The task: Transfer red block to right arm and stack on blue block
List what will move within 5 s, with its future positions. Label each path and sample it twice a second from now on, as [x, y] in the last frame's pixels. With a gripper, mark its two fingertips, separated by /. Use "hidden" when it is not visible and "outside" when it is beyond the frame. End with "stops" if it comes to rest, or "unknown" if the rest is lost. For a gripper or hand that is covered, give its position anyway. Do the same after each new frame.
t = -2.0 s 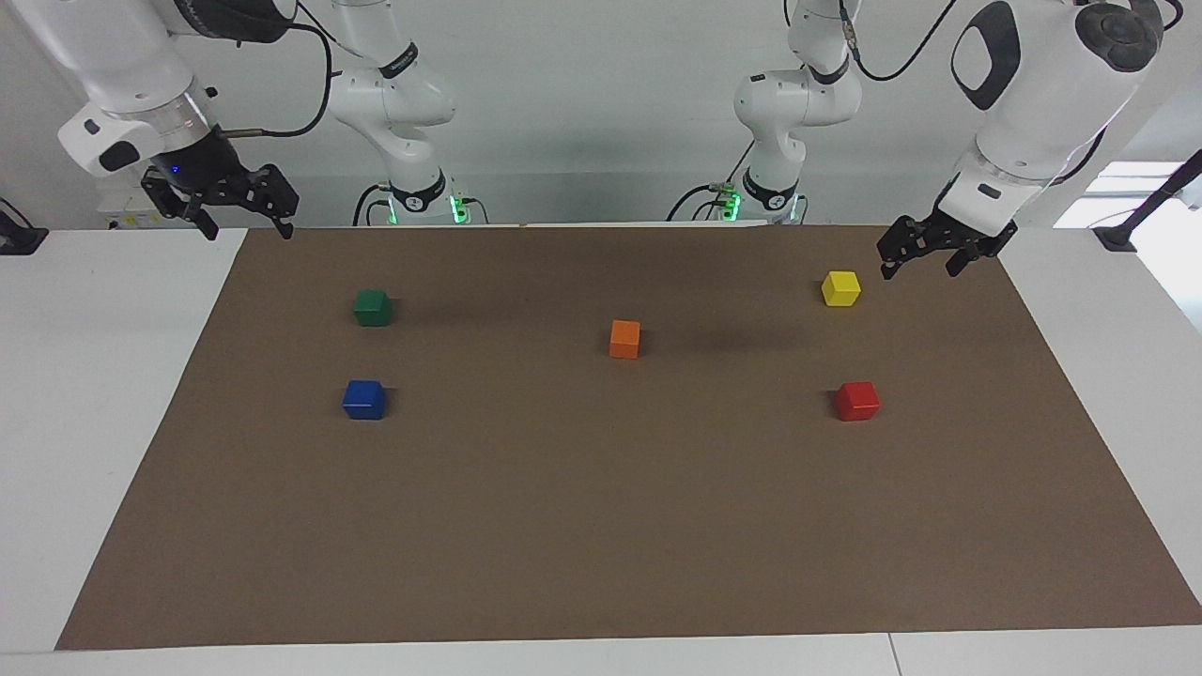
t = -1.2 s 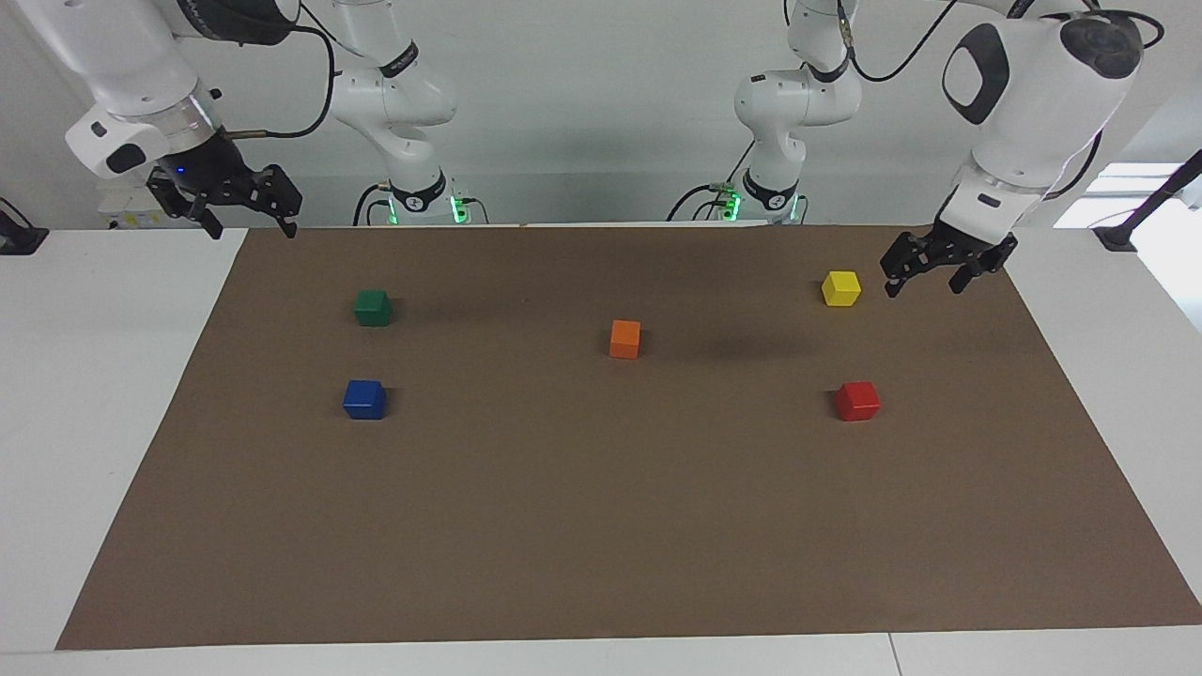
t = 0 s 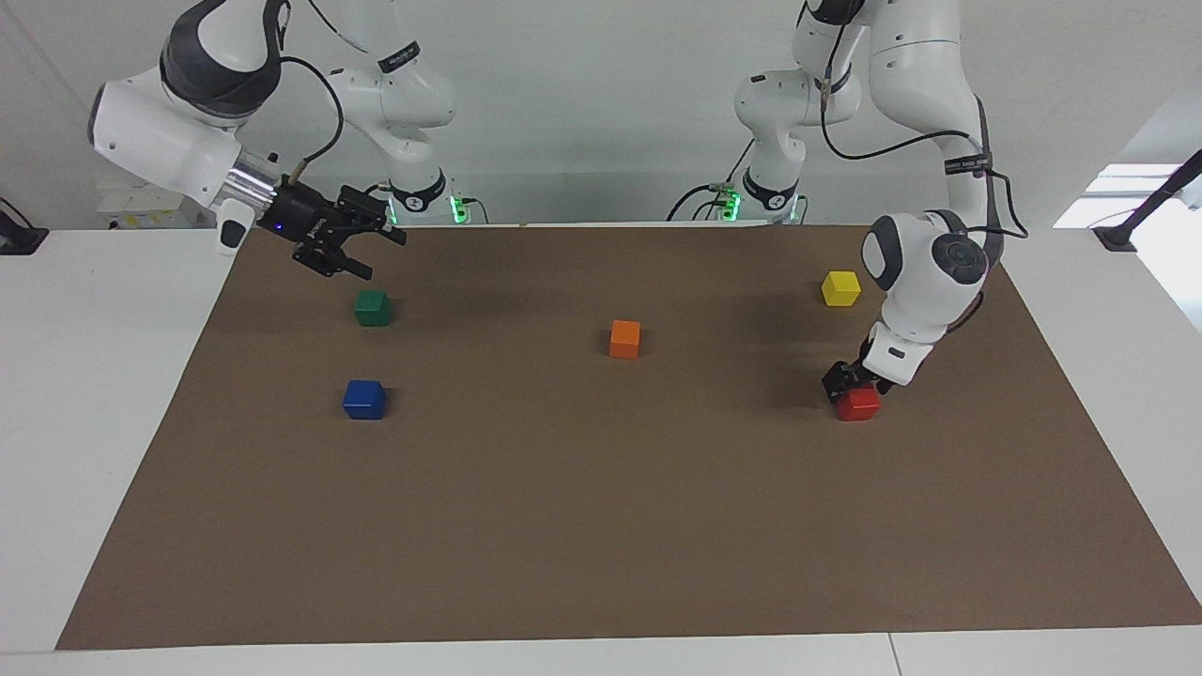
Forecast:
red block: [856, 400] [859, 400] [841, 380] [759, 296] [620, 172] [576, 168] [571, 168] [575, 176] [578, 179] [582, 183] [540, 166]
robot's left gripper: [834, 399]/[880, 390] [847, 403]/[873, 397] [814, 369]/[832, 353] [693, 248]/[702, 226] [621, 185]/[617, 158] [558, 178]/[557, 155] [567, 181]/[562, 157] [571, 189]/[564, 165] [575, 192]/[567, 168] [602, 182]/[588, 141] [726, 198]/[713, 165]
robot's right gripper: [373, 273]/[405, 241] [430, 254]/[433, 207] [467, 247]/[442, 199] [510, 225]/[468, 184] [544, 216]/[497, 187] [582, 204]/[535, 179] [603, 191]/[556, 168] [609, 185]/[564, 161] [603, 176]/[576, 161] [605, 177]/[578, 163] [579, 171]/[563, 149]

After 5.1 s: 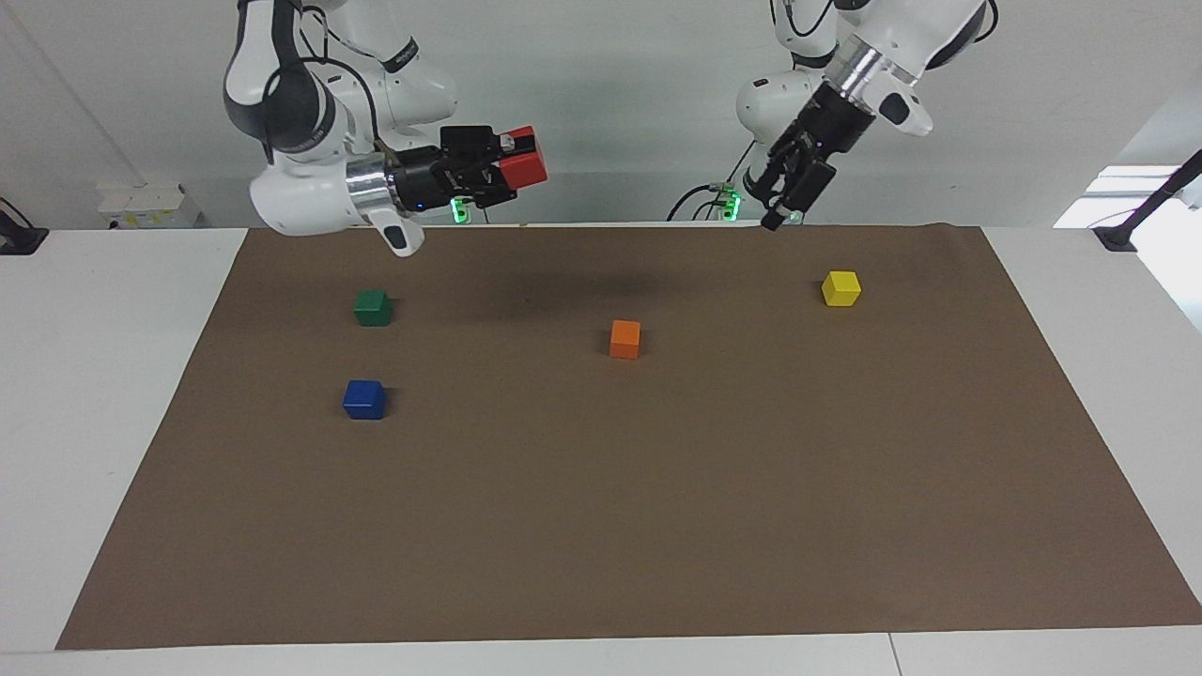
red block: [520, 158] [448, 183] [403, 211] [355, 292] [352, 336] [350, 367] [351, 382] [348, 384] [350, 385] [353, 385] [360, 383]
robot's left gripper: [765, 224]/[754, 193] [836, 297]/[861, 267] [883, 269]/[942, 254] [871, 264]/[930, 252] [870, 270]/[928, 259] [870, 281]/[927, 271] [871, 284]/[928, 274] [881, 277]/[942, 269] [867, 270]/[929, 264] [862, 265]/[923, 257] [874, 264]/[936, 258]
robot's right gripper: [548, 168]/[539, 144] [455, 199]/[474, 180] [380, 247]/[414, 241] [343, 304]/[379, 303] [337, 358]/[370, 359] [340, 384]/[372, 387] [334, 392]/[365, 396] [335, 393]/[366, 397] [341, 393]/[371, 397] [345, 392]/[375, 397] [333, 388]/[384, 395]

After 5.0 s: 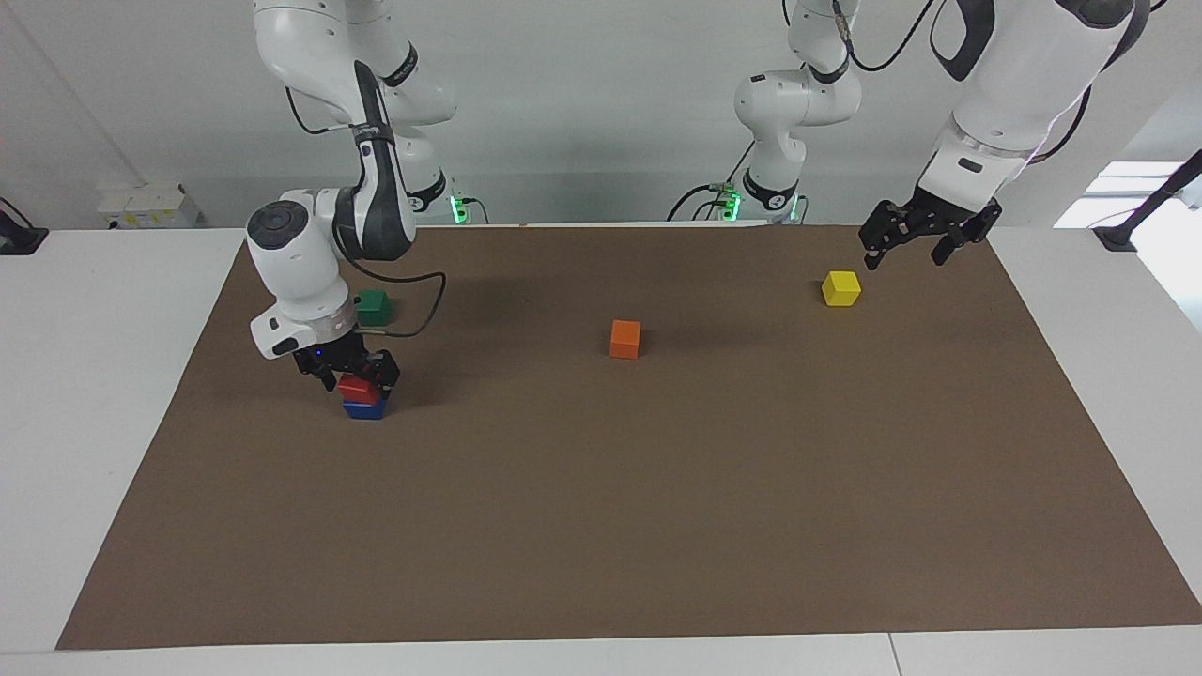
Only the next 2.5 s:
robot's right gripper: [333, 388]/[384, 395] [333, 387]/[384, 394] [284, 343]/[348, 343] [239, 226]/[308, 225] [218, 215]/[289, 212] [215, 266]/[287, 264]

